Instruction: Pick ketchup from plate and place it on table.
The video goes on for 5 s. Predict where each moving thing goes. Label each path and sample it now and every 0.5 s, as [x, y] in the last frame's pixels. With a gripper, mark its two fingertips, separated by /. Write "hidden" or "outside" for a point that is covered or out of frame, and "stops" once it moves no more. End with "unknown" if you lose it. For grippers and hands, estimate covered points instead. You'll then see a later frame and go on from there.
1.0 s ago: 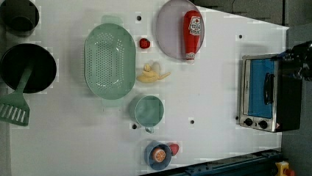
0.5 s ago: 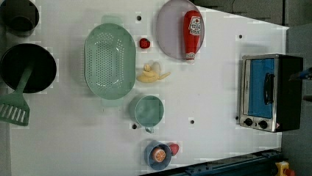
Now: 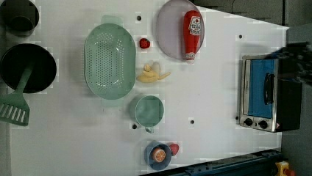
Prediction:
red ketchup bottle: [192, 35] [192, 35] [192, 35] [192, 35] [192, 34] [192, 34] [194, 33] [217, 37] [240, 54] [264, 73] [235, 90]
black robot gripper: [264, 57]/[279, 77] [216, 64]/[233, 73] [204, 53]/[220, 61] [192, 43]/[207, 48] [182, 37]/[198, 42] [181, 36]/[196, 40] [183, 35]/[198, 39] [205, 39]/[220, 42] [227, 55]/[243, 59] [250, 72]/[267, 79] [223, 90]/[239, 94]

